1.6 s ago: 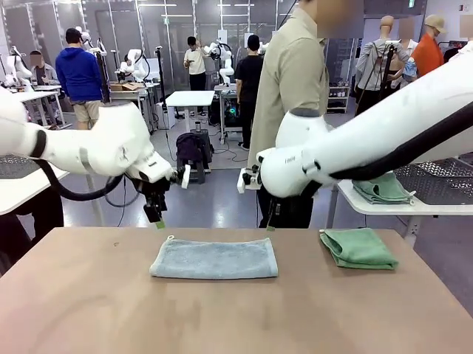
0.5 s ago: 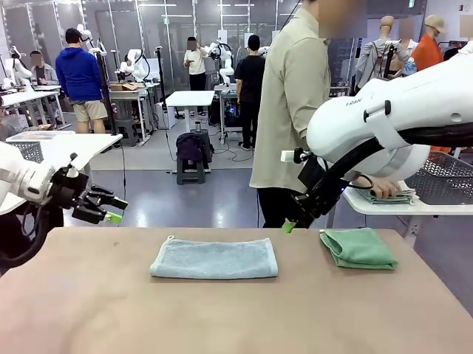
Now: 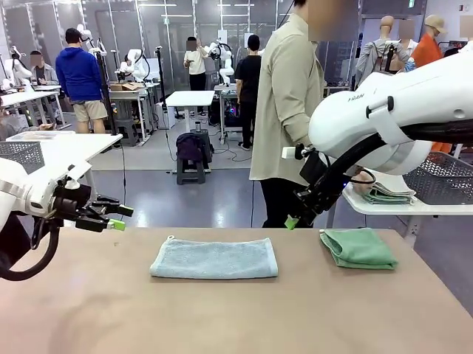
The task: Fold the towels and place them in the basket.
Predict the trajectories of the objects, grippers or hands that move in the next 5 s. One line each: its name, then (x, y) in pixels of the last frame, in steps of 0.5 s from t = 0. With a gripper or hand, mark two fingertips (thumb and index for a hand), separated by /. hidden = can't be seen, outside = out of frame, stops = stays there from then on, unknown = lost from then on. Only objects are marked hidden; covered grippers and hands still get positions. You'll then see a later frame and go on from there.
light blue towel: (215, 260) (215, 260) (215, 260) (215, 260) (215, 260) (215, 260) (215, 260) (215, 260) (220, 260) (237, 259) (231, 258)
stack of folded towels: (384, 189) (384, 189) (384, 189) (384, 189) (379, 189) hidden hidden hidden hidden (383, 117) hidden
dark gray perforated basket: (442, 178) (442, 178) (442, 178) (442, 178) (435, 174) (412, 166) (386, 157) (365, 150) (362, 149) (362, 149) hidden
hand on the left: (372, 186)/(367, 195) (383, 189)/(378, 197) (395, 192)/(389, 200) (398, 197)/(391, 205) (390, 198)/(384, 207) outside outside outside outside (390, 113)/(387, 123) outside
robot's right gripper: (307, 223)/(289, 227) (305, 231)/(285, 232) (290, 247)/(269, 243) (283, 253)/(262, 248) (281, 256)/(262, 252) (277, 258)/(262, 254) (272, 259)/(270, 258) (271, 258)/(271, 258) (276, 256)/(276, 255) (293, 241)/(292, 241) (263, 218)/(262, 218)

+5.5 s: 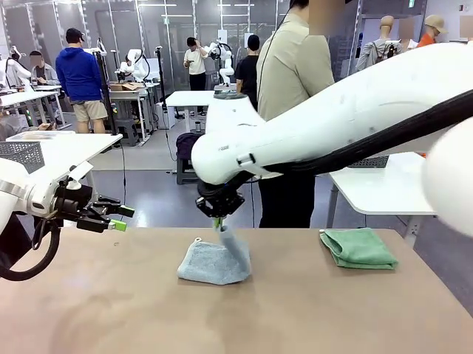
hand on the left: outside outside outside (313, 207)/(302, 213) (311, 198)/(301, 205) (292, 197)/(285, 204) (270, 198)/(265, 206) (248, 199)/(245, 207) (205, 201)/(200, 205) (219, 194)/(214, 198) (228, 189)/(224, 194)
robot's right gripper: (216, 225)/(216, 225) (200, 233)/(199, 233) (199, 243)/(188, 243) (205, 237)/(186, 236) (241, 232)/(220, 232) (269, 234)/(247, 232) (268, 234)/(246, 233) (268, 234)/(246, 232) (266, 237)/(244, 235) (256, 258)/(235, 254) (251, 265)/(232, 259)

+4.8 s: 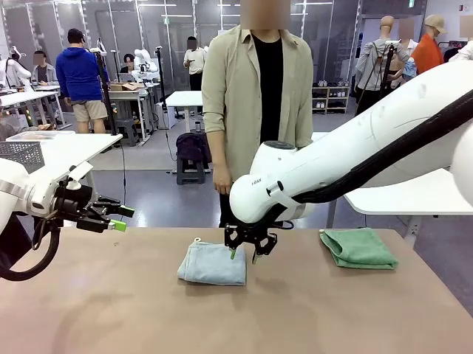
light blue towel: (214, 263) (214, 263) (214, 263) (221, 261) (240, 257) (267, 249) (296, 241) (325, 232) (337, 229) (343, 222) (350, 224)
hand on the left: (231, 190)/(227, 195) (223, 188)/(220, 194) (216, 187)/(212, 192) (210, 189)/(206, 195) (206, 195)/(202, 202) (211, 200)/(207, 206) (223, 204)/(219, 210) (235, 208)/(232, 215) (229, 211)/(225, 218) (220, 213)/(216, 220) (218, 215)/(215, 222)
hand on the right: outside outside outside outside outside outside outside (313, 212)/(315, 218) (304, 211)/(305, 217) (297, 211)/(299, 217) (296, 212)/(297, 217)
robot's right gripper: (252, 262)/(233, 257) (248, 269)/(230, 262) (239, 267)/(234, 265) (238, 267)/(235, 266) (243, 261)/(241, 261) (295, 233)/(293, 232) (335, 224)/(333, 224) (346, 210)/(344, 210) (346, 211)/(343, 211) (351, 202)/(349, 202) (365, 207)/(363, 207)

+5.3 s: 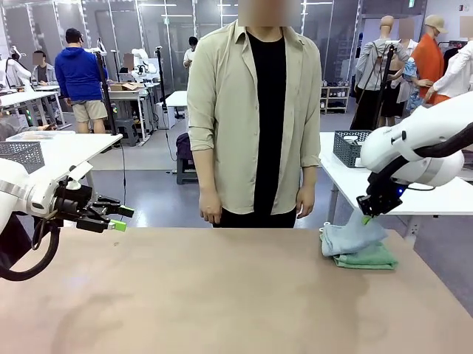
light blue towel: (353, 235) (353, 238) (356, 241) (357, 241) (357, 241) (357, 241) (357, 241) (352, 240) (355, 209) (363, 160) (364, 143)
green towel: (358, 249) (358, 249) (358, 249) (358, 249) (358, 249) (358, 249) (358, 249) (354, 249) (356, 218) (363, 166) (363, 148)
hand on the left: (220, 217)/(217, 223) (224, 215)/(221, 223) (229, 215)/(226, 223) (228, 214)/(225, 222) (225, 212)/(223, 219) (229, 209)/(227, 217) (240, 207)/(236, 216) (230, 197)/(227, 205) (244, 197)/(240, 204) (278, 205)/(270, 212) (311, 201)/(301, 208)
hand on the right: (297, 212)/(299, 218) (303, 215)/(304, 221) (307, 214)/(308, 221) (305, 213)/(306, 219) (302, 212)/(303, 218) (305, 212)/(305, 219) (313, 214)/(313, 220) (346, 229)/(357, 232) (361, 204)/(372, 208) (360, 150)/(361, 158) (359, 131)/(354, 137)
robot's right gripper: (368, 222)/(366, 222) (373, 228)/(363, 229) (385, 224)/(368, 226) (430, 172)/(407, 172) outside/(452, 135) outside/(463, 133) stops

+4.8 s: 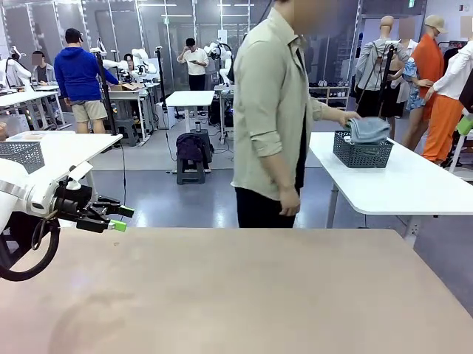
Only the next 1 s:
light blue towel: (368, 130) (364, 144) (364, 144)
green towel: (367, 136) (363, 149) (363, 149)
hand on the left: (298, 210)/(289, 216) (318, 200)/(308, 206) (327, 199)/(317, 205)
hand on the right: (360, 117)/(354, 128) (361, 128)/(357, 135) (338, 123)/(335, 128)

